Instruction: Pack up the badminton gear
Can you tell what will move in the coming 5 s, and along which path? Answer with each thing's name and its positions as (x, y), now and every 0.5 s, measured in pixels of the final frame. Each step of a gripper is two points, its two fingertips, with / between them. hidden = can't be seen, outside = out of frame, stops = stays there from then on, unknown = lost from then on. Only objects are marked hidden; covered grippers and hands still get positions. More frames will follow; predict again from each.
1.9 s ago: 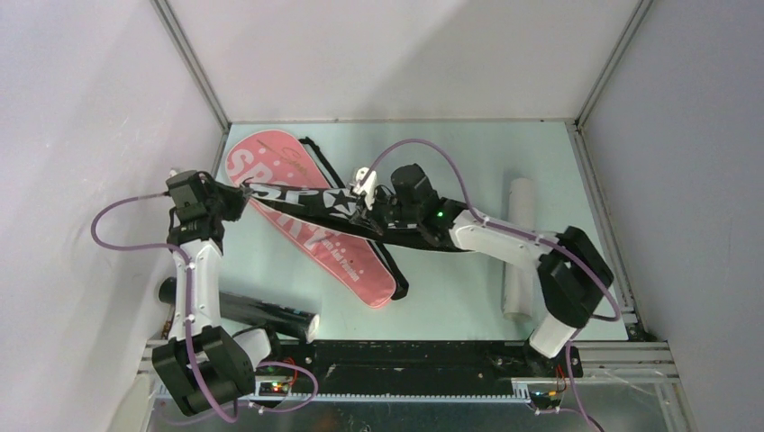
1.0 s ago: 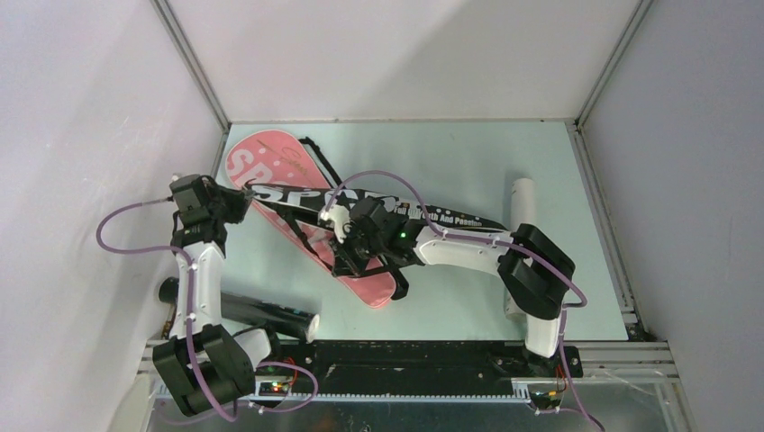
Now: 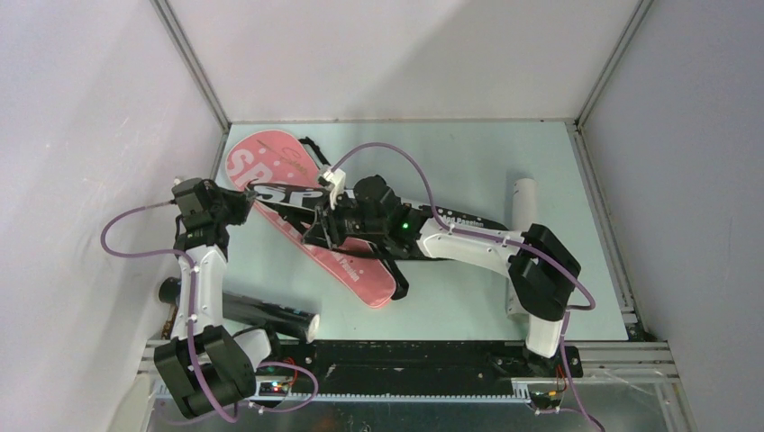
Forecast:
robot's right gripper: (301, 239)/(305, 234) (301, 217)/(302, 216) (299, 216)/(302, 215) (293, 214)/(296, 212) (287, 220)/(292, 216) (293, 234)/(296, 230) (306, 244)/(313, 234) (309, 257)/(315, 245) (313, 249)/(319, 240) (338, 258)/(345, 248) (361, 255)/(361, 255)

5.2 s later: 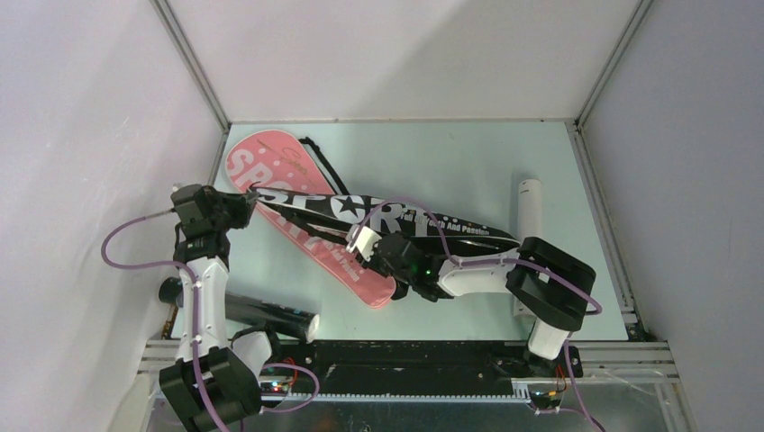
robot's left gripper: (256, 194)/(256, 194) (255, 194)/(255, 194) (255, 194)/(255, 194) (255, 196)/(255, 196) (258, 197)/(258, 197) (259, 198)/(259, 198) (260, 203)/(260, 203) (261, 208)/(261, 208) stops
robot's right gripper: (367, 255)/(371, 248) (375, 253)/(380, 240) (382, 250)/(382, 250) (393, 199)/(393, 199) (384, 185)/(389, 181) (386, 199)/(403, 195) (330, 241)/(338, 236) (303, 247)/(312, 242) (292, 234)/(302, 230) (291, 228)/(300, 225) (297, 223)/(297, 223)

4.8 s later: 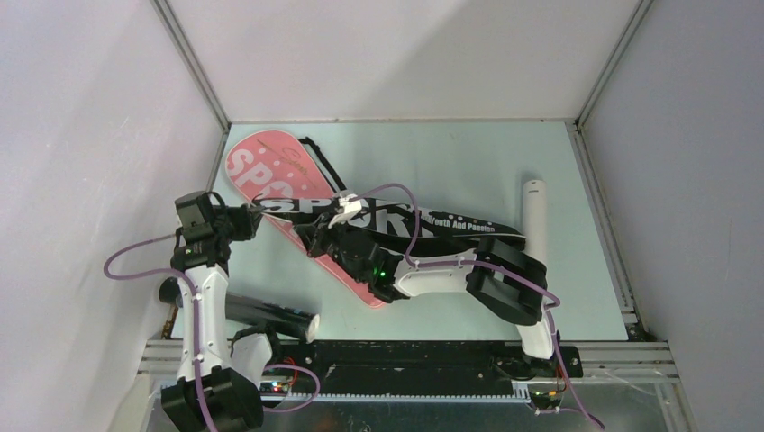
black racket bag: (384, 227) (383, 227) (383, 227) (385, 227) (385, 227) (385, 228) (380, 223) (371, 216) (362, 211) (355, 208) (355, 203)
white shuttlecock tube: (534, 251) (534, 251) (534, 251) (535, 251) (536, 251) (536, 251) (527, 249) (520, 248) stops
robot's left gripper: (262, 209)/(262, 209) (260, 208)/(260, 208) (260, 208)/(260, 208) (263, 212)/(263, 212) (263, 214)/(263, 214) (264, 217)/(264, 217) (250, 205)/(250, 205) (242, 198)/(242, 198) (224, 195)/(224, 195) (222, 191)/(222, 191) (222, 176)/(222, 176)
robot's right gripper: (297, 224)/(297, 224) (304, 230)/(304, 230) (296, 230)/(303, 227) (288, 228)/(298, 225) (294, 224)/(294, 224) (304, 234)/(304, 234) (335, 227)/(335, 227) (400, 231)/(400, 231) (484, 233)/(484, 233) (493, 231)/(498, 233) (429, 217)/(455, 202)

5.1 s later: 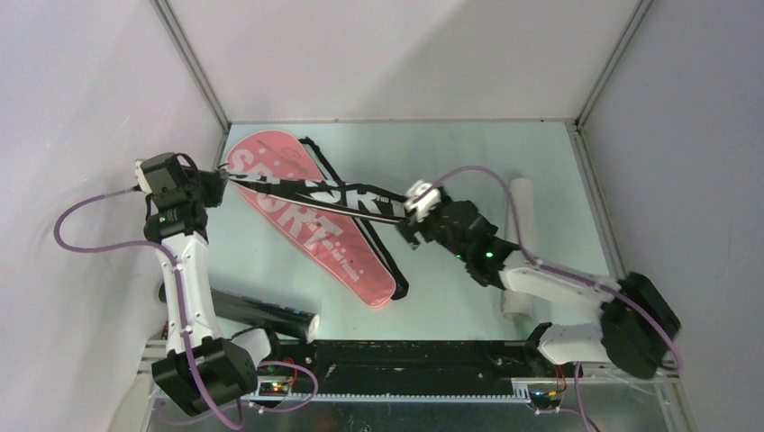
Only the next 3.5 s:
black racket bag: (356, 202) (360, 201) (328, 169) (390, 135) (431, 171) (438, 195) (438, 202) (438, 202)
robot's left gripper: (225, 174)/(225, 174) (229, 171)/(229, 171) (208, 141)/(214, 109) (231, 138)/(252, 115) (258, 177)/(282, 158) (262, 180)/(287, 163) (286, 188)/(315, 179) (278, 183)/(309, 185)
robot's right gripper: (400, 222)/(423, 198) (355, 203)/(362, 188) (360, 177)/(360, 177) (398, 136)/(398, 136) (429, 172)/(429, 172) (444, 169)/(459, 191) (468, 171)/(494, 189) (496, 190)/(531, 196)

